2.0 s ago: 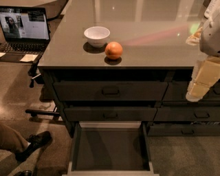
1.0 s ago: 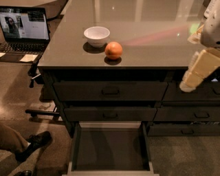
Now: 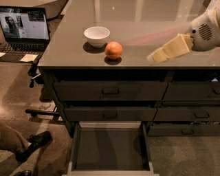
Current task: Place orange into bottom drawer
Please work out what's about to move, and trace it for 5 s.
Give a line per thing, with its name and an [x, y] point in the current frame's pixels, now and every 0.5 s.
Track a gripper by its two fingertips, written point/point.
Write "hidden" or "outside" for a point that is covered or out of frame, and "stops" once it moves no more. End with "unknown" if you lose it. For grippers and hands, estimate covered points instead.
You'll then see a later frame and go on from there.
orange: [114, 51] [114, 51] [114, 51] [114, 51] [114, 51] [114, 51] [114, 51] [114, 51] [114, 51] [110, 50] [107, 49]
robot gripper: [150, 60]/[164, 49] [131, 46]/[147, 36] [117, 37]/[133, 29] [116, 40]/[131, 31] [111, 48]/[125, 37] [104, 51]/[119, 41] [99, 52]/[114, 41] [95, 50]/[111, 40] [92, 48]/[109, 39] [93, 49]/[109, 40] [94, 51]/[109, 42]

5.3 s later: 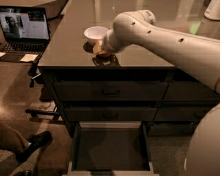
orange: [104, 49] [107, 49] [115, 50] [127, 56] [139, 75] [127, 101] [116, 124] [114, 127] [112, 129] [105, 136] [98, 143]
robot gripper: [95, 52]/[109, 43] [97, 52]/[111, 43] [105, 54]/[118, 44] [117, 60]/[129, 49] [127, 81]/[138, 69] [118, 107]/[129, 97] [108, 130]/[118, 121] [106, 133]/[116, 123] [104, 135]/[114, 125] [98, 141]/[108, 133] [92, 148]/[101, 140]

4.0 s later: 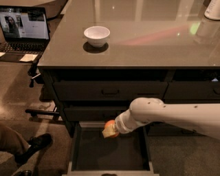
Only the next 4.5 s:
orange: [112, 129] [105, 136] [98, 143] [94, 150] [93, 155] [93, 158] [93, 159] [93, 159] [90, 162] [86, 165]
robot gripper: [104, 135]/[114, 125] [98, 141]/[108, 133] [92, 148]/[101, 140] [88, 154]/[96, 147] [87, 158]/[96, 152] [87, 162]/[96, 155] [87, 162]/[97, 156] [88, 162]/[97, 156] [85, 161]/[99, 156] [83, 160]/[101, 157]

